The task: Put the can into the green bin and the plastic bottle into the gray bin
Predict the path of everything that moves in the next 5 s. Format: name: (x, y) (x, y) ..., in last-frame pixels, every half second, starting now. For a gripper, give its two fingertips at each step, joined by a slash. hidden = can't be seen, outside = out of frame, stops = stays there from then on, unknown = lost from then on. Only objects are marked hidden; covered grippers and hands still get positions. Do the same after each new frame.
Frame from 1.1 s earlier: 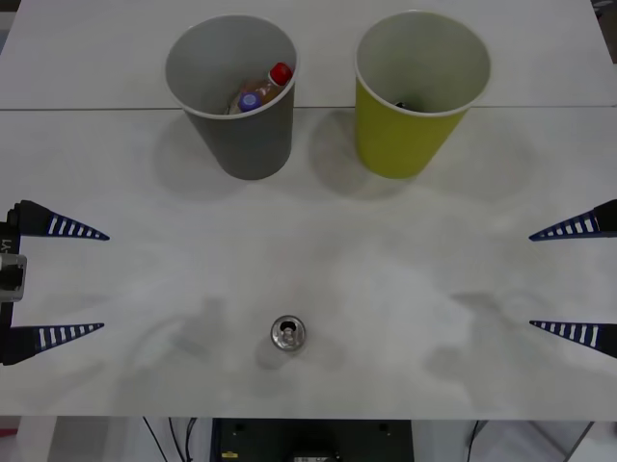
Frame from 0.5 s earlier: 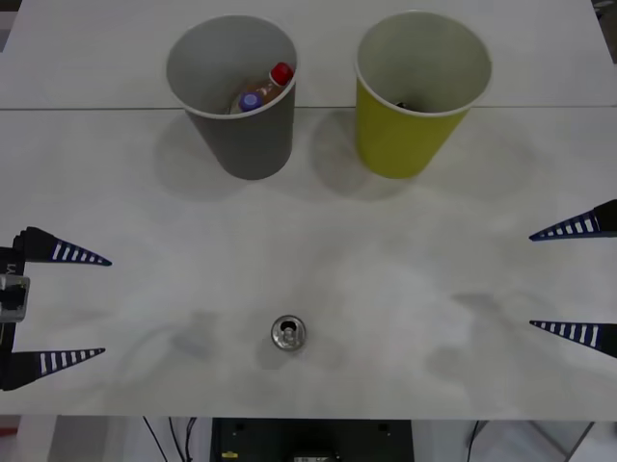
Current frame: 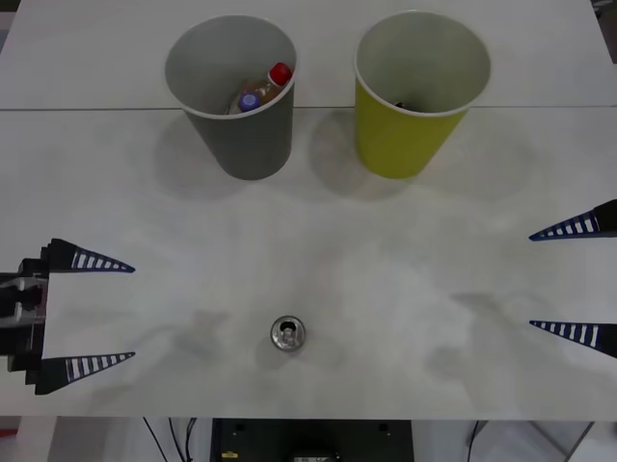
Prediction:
silver-topped drink can: (288, 334) (288, 334) (288, 334) (288, 334) (288, 334) (288, 334) (288, 334) (288, 334) (291, 326) (287, 316) (270, 287)
robot's left gripper: (131, 353)/(131, 276) (161, 352)/(159, 280) (190, 356)/(186, 287) (219, 365)/(215, 296) (254, 364)/(246, 297) (284, 364)/(275, 298) (304, 360)/(295, 295) (317, 357)/(310, 295) (315, 330)/(314, 319) (307, 318)/(307, 313) (287, 292)/(287, 288)

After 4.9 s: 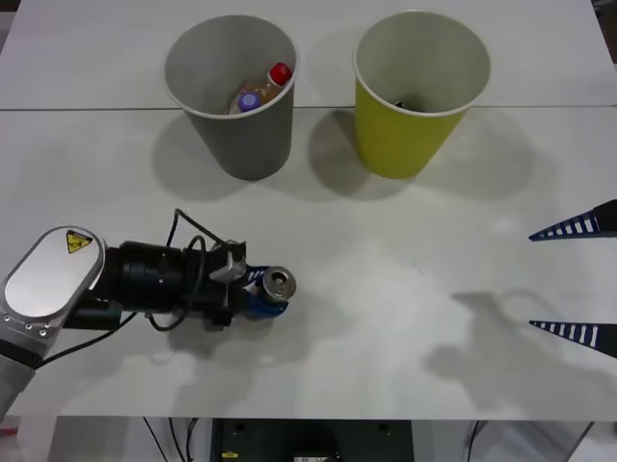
silver-topped drink can: (271, 291) (271, 263) (293, 207) (333, 115) (396, 53) (438, 21) hidden hidden hidden hidden hidden
robot's left gripper: (289, 296)/(288, 291) (288, 267)/(287, 262) (308, 217)/(306, 212) (352, 112)/(350, 108) (424, 27)/(420, 23) outside (484, 9)/outside (474, 36)/outside (382, 45)/outside (282, 114)/(255, 52) (204, 213)/(196, 136)

